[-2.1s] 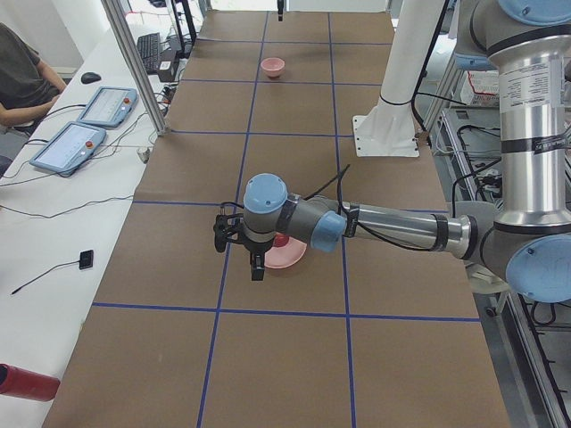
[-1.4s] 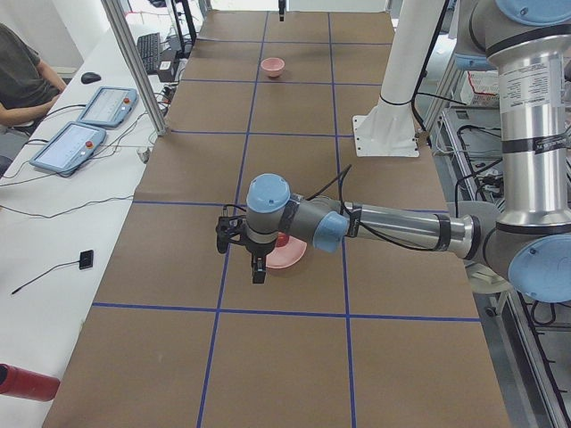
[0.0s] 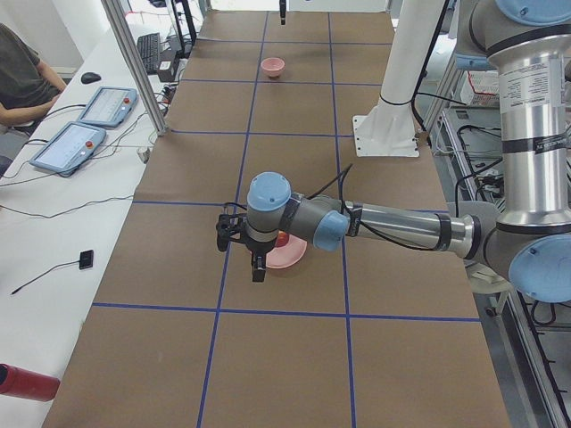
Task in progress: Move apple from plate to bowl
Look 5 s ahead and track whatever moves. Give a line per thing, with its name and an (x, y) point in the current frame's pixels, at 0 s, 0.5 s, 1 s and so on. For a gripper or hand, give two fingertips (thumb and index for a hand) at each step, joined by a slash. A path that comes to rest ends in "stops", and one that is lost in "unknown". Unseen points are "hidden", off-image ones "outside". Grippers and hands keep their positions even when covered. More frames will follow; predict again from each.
robot's right gripper: (282, 26)/(282, 19) (282, 28)/(282, 22) (285, 29)/(285, 25) (282, 30)/(281, 26) (279, 34)/(278, 29) (279, 40)/(278, 35) (275, 54)/(274, 48) (273, 61)/(273, 56) (273, 64)/(273, 59) stops

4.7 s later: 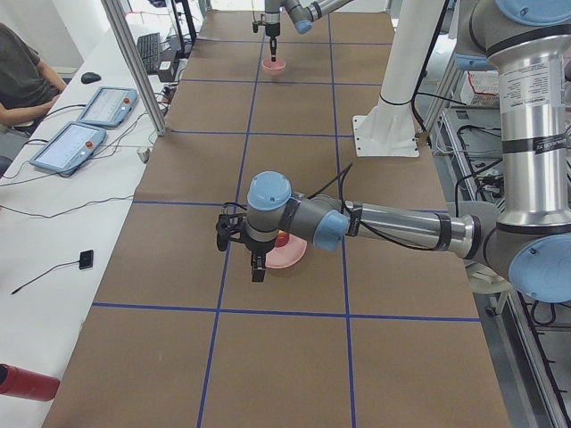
small pink bowl: (273, 66) (260, 83) (248, 100) (245, 114) (242, 126) stops
person's hand: outside outside outside outside (45, 69)/(49, 75) (33, 50)/(39, 51) (21, 31)/(29, 26) (20, 31)/(25, 20) (20, 31)/(24, 20) stops
robot's left gripper: (255, 278)/(256, 248) (255, 276)/(256, 247) (255, 273)/(257, 244) (259, 271)/(261, 242) (260, 272)/(262, 243) (260, 267)/(262, 239) (264, 239)/(267, 215) (273, 237)/(276, 216) (276, 238)/(279, 217) (276, 240)/(278, 219) (274, 243)/(276, 222)
robot's right gripper: (273, 62)/(273, 62) (266, 69)/(266, 69) (252, 95)/(252, 95) (246, 116)/(246, 115) (247, 119)/(248, 118) (244, 107)/(249, 101) (258, 68)/(262, 63) (272, 54)/(273, 48) (276, 42)/(275, 36) (282, 33)/(280, 26) (283, 32)/(281, 26)

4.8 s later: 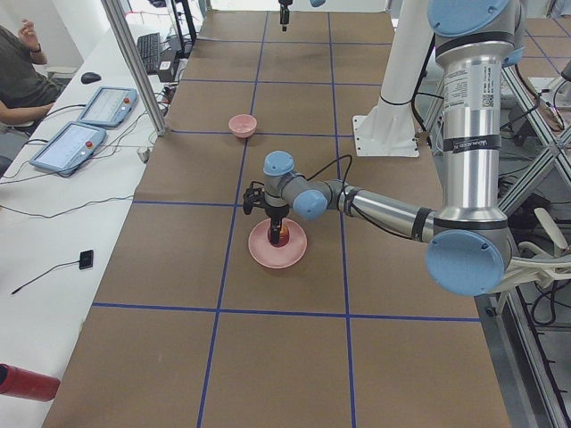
red apple: (279, 235) (279, 235) (279, 231) (279, 219) (279, 207) (272, 179) (259, 139) (246, 102) (241, 106) (241, 111) (242, 116)
person's hand: (20, 32)/(23, 21) (13, 21)/(12, 11) (8, 14)/(4, 5) outside outside outside outside outside outside outside outside
robot's left gripper: (275, 243)/(277, 222) (274, 245)/(276, 224) (276, 242)/(278, 221) (279, 244)/(281, 224) (283, 228)/(283, 209) (275, 177)/(274, 160) (266, 126)/(265, 113) (246, 110)/(246, 97) (241, 114)/(242, 101) (240, 122)/(242, 109) (243, 125)/(243, 113)

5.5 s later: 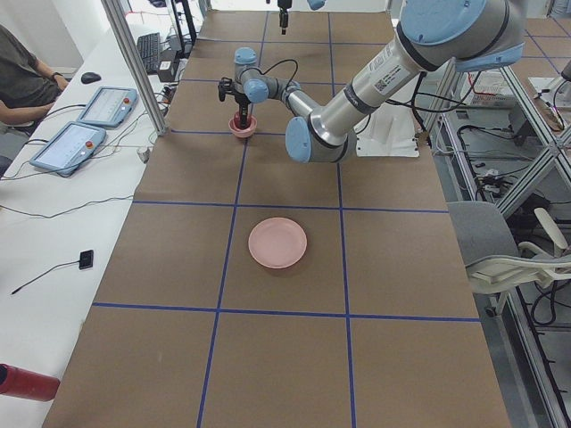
robot's left gripper: (243, 128)/(243, 115) (243, 128)/(243, 113) (246, 128)/(246, 113) (249, 164)/(256, 148) (234, 232)/(248, 212) (241, 283)/(254, 257) (237, 284)/(250, 257) (234, 266)/(244, 239) (236, 270)/(246, 244) (241, 262)/(251, 236) (243, 264)/(253, 238)
robot's right gripper: (282, 35)/(280, 28) (282, 35)/(280, 28) (282, 35)/(280, 28) (282, 35)/(280, 28) (283, 35)/(280, 28) (284, 33)/(282, 26) (286, 30)/(284, 23) (287, 28)/(285, 21) stops

